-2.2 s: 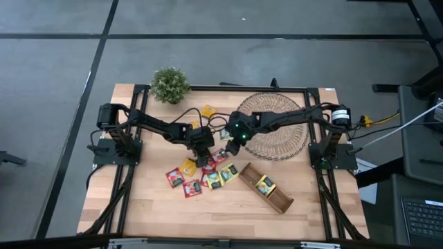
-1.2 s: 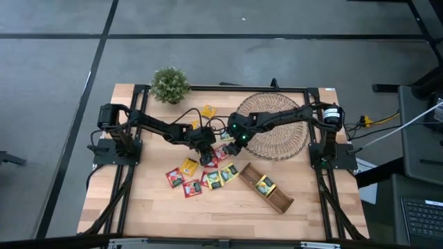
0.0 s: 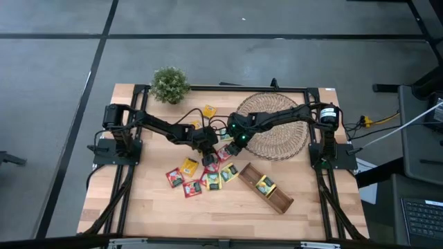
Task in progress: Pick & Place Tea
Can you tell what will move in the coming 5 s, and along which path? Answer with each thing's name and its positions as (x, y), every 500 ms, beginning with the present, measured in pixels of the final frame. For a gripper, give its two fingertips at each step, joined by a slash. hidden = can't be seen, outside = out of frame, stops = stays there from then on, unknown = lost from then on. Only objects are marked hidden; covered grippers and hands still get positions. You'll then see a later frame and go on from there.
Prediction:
red tea packet: (224, 154) (227, 152) (234, 155) (245, 162) (255, 169) (255, 171) stops
robot's left gripper: (214, 154)/(214, 154) (208, 152)/(208, 152) (208, 152)/(208, 152) (208, 154)/(208, 154) (209, 154)/(209, 154) (209, 154)/(209, 154) (209, 153)/(209, 153) (210, 152)/(210, 153) (209, 162)/(209, 162) (206, 165)/(206, 165) (199, 168)/(199, 168)
robot's right gripper: (231, 154)/(231, 153) (232, 152)/(232, 152) (242, 153)/(242, 153) (256, 170)/(256, 170) (261, 167)/(261, 167) (259, 168)/(259, 168) (259, 171)/(261, 170) (245, 162)/(247, 160) (228, 158)/(228, 158) (222, 172)/(222, 172) (233, 184)/(233, 183)

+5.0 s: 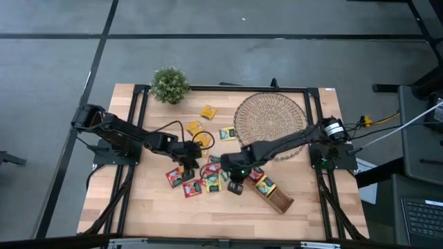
red tea packet: (255, 174) hidden (271, 170) stops
wooden compartment box: (266, 188) (266, 188) (279, 184) (286, 182) stops
green and yellow tea packet: (265, 185) (265, 185) (278, 182) (284, 180) stops
robot's left gripper: (199, 168)/(199, 168) (199, 168)/(199, 168) (199, 168)/(199, 168) (200, 163)/(200, 163) (203, 161)/(203, 161) (207, 158)/(207, 158) (206, 157)/(206, 157) (206, 155)/(207, 158) (206, 160)/(208, 164) (205, 161)/(205, 163) (203, 159)/(203, 159)
robot's right gripper: (233, 184)/(233, 183) (241, 184)/(241, 184) (255, 171)/(255, 171) (231, 175)/(231, 174) (222, 169)/(222, 169) (218, 172)/(218, 172) (219, 173)/(219, 173) (217, 173)/(217, 173) (216, 173)/(216, 173) (216, 173)/(216, 173) (212, 174)/(213, 172)

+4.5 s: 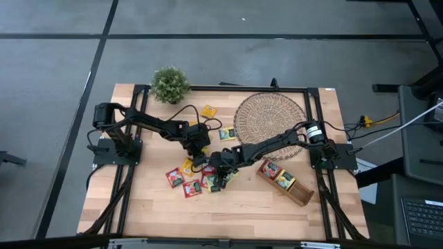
red tea packet: (210, 165) (207, 163) (205, 162) hidden hidden hidden hidden (211, 162) (215, 163) (237, 165) (261, 165)
robot's right gripper: (216, 173)/(216, 173) (212, 174)/(213, 172) (216, 166)/(217, 162) (212, 161)/(214, 158) (212, 159)/(214, 155) (212, 159)/(214, 156) (212, 160)/(214, 156) (213, 161)/(214, 158) (216, 164)/(216, 163) (243, 166)/(243, 166) (272, 165)/(272, 165)

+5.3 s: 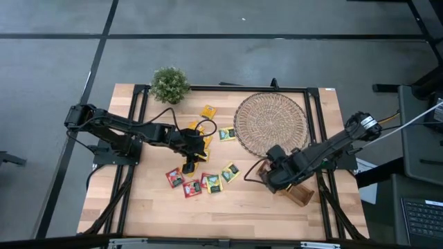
robot's left gripper: (206, 157)/(205, 161) (206, 157)/(205, 161) (206, 157)/(206, 161) (206, 158)/(205, 162) (202, 165)/(201, 169) (210, 163)/(210, 166) (219, 163)/(219, 165) (219, 165)/(219, 167) (224, 168)/(224, 168) (222, 173)/(222, 173) (221, 173)/(221, 173)
robot's right gripper: (274, 166)/(274, 166) (274, 168)/(274, 168) (274, 168)/(276, 166) (261, 169)/(265, 166) (236, 175)/(237, 174) (231, 178)/(231, 178) (233, 177)/(233, 177) (237, 172)/(237, 172) (239, 178)/(240, 176) (239, 177)/(242, 174) (241, 175)/(244, 172)

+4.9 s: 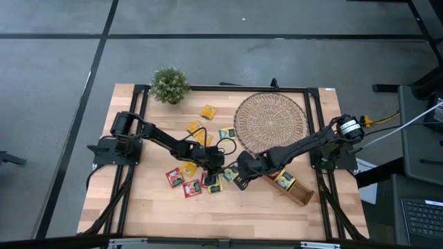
green and yellow tea packet: (230, 174) (230, 174) (230, 174) (230, 174) (230, 174) (231, 174) (232, 175) (234, 176) (242, 175) (256, 176) (267, 175)
robot's left gripper: (222, 173)/(222, 173) (221, 173)/(221, 173) (221, 173)/(221, 173) (222, 173)/(222, 173) (224, 173)/(224, 173) (224, 173)/(224, 173) (223, 173)/(223, 174) (219, 173)/(218, 176) (215, 168)/(214, 171) (214, 164)/(213, 167) (214, 164)/(213, 167)
robot's right gripper: (240, 176)/(243, 173) (240, 174)/(243, 172) (240, 172)/(243, 170) (239, 173)/(243, 170) (238, 174)/(242, 171) (238, 177)/(241, 174) (238, 174)/(238, 174) (237, 174)/(237, 174) (236, 173)/(237, 173) (268, 180)/(268, 180) (285, 186)/(285, 185)

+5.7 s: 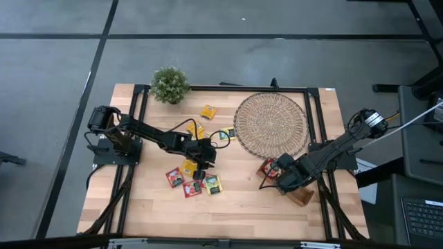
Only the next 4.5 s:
robot's left gripper: (214, 164)/(214, 167) (215, 164)/(215, 167) (216, 164)/(215, 167) (215, 165)/(214, 168) (213, 171)/(213, 174) (208, 172)/(207, 175) (206, 172)/(206, 175) (206, 176)/(205, 178) (206, 183)/(206, 183) (206, 181)/(206, 181)
robot's right gripper: (291, 178)/(291, 178) (291, 177)/(292, 177) (291, 177)/(295, 176) (267, 178)/(271, 176) (246, 177)/(248, 175) (232, 179)/(233, 178) (225, 181)/(226, 180) (225, 182)/(226, 180) (224, 184)/(226, 178) (226, 187)/(228, 182)

